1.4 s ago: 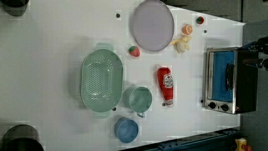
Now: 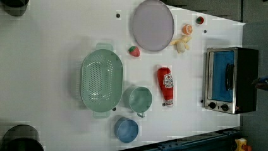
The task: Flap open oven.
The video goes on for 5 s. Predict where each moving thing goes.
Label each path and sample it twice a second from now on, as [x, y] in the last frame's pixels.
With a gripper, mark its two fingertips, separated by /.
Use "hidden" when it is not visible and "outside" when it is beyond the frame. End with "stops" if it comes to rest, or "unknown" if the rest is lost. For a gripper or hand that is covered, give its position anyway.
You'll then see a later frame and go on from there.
blue oven door with black handle: [222, 77] [222, 77] [222, 77] [222, 77] [222, 77] [222, 77] [222, 77] [220, 76] [214, 76] [201, 75] [199, 75]
black robot gripper: [255, 86]/[252, 83] [255, 84]/[251, 82] [254, 82]/[250, 80] [252, 81]/[247, 80] [241, 82]/[235, 82] [236, 81]/[229, 80] [233, 80]/[229, 79] [227, 78]/[222, 77] [213, 76]/[208, 75] [195, 78]/[190, 78] [193, 76]/[187, 76]

